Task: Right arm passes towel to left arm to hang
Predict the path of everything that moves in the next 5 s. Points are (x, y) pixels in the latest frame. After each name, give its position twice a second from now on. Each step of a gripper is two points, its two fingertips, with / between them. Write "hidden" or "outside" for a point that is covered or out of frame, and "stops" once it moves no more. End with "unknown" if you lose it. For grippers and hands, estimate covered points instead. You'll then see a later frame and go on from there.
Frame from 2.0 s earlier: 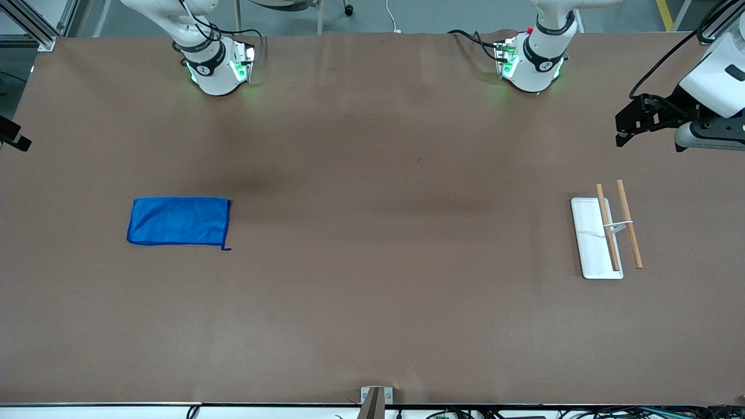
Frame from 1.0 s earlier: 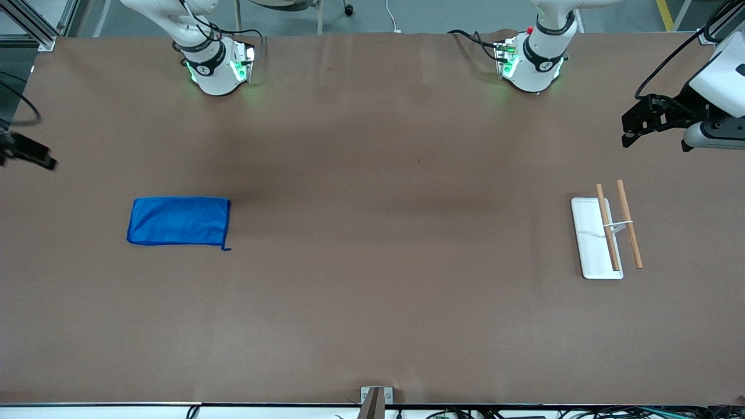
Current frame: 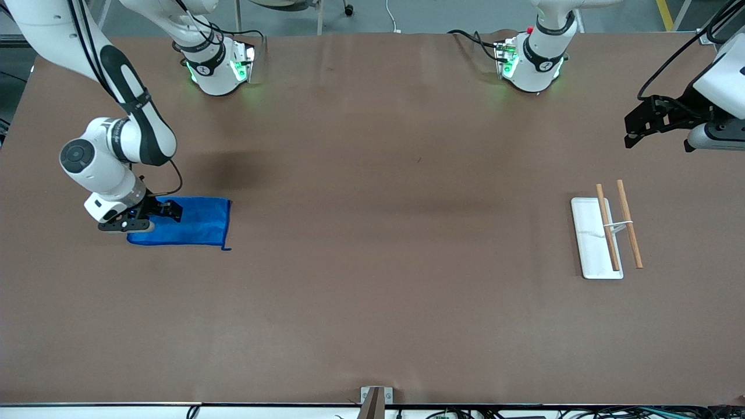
blue towel: (179, 221) (179, 221) (189, 223) (199, 224) (219, 227) (327, 219) (386, 184) (414, 163) stops
robot's left gripper: (628, 145)/(682, 148) (626, 147)/(680, 150) (621, 149)/(674, 154) (619, 149)/(672, 153) (618, 149)/(671, 153) (548, 141)/(590, 154) (472, 167)/(498, 180) (451, 187)/(463, 199) (449, 188)/(444, 191) (443, 185)/(429, 192) (430, 180)/(416, 190)
robot's right gripper: (146, 220)/(176, 219) (153, 224)/(177, 222) (167, 221)/(169, 221) (156, 215)/(157, 215) (203, 221)/(205, 220) (320, 214)/(321, 213) (389, 178)/(390, 178) (412, 158)/(413, 158) stops

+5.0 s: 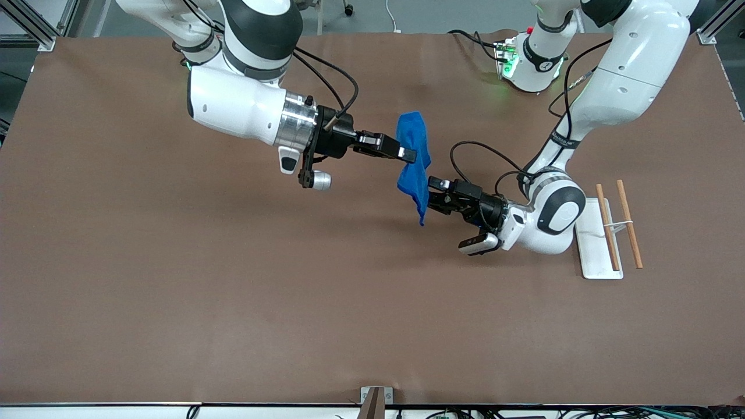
blue towel: (413, 164) (412, 164) (417, 166) (420, 167) (435, 180) (506, 212) (546, 225) (576, 229) (599, 229) (623, 228) (639, 228)
robot's left gripper: (429, 180)/(416, 190) (424, 180)/(415, 187) (437, 180)/(427, 186) (434, 182)/(433, 183) (465, 182)/(465, 182) (508, 190)/(508, 190) (556, 208)/(557, 208) (603, 210)/(604, 210) (649, 209)/(650, 209) (672, 220)/(673, 219) (694, 224)/(695, 224)
robot's right gripper: (415, 157)/(416, 157) (416, 157)/(416, 157) (416, 157)/(416, 157) (416, 157)/(416, 157) (407, 161)/(415, 161) (312, 204)/(337, 207) (170, 214)/(203, 223) (55, 187)/(93, 193) outside/(37, 160) outside/(49, 161) outside/(42, 156)

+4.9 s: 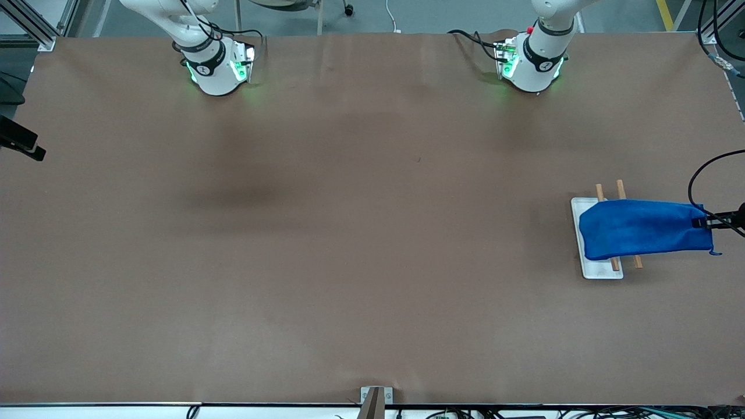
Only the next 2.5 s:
blue towel: (643, 228) (611, 230) stops
robot's left gripper: (694, 223)/(695, 223) (683, 227)/(693, 226) (672, 232)/(705, 227) (660, 219)/(702, 212) (668, 182)/(718, 178) (643, 141)/(699, 139)

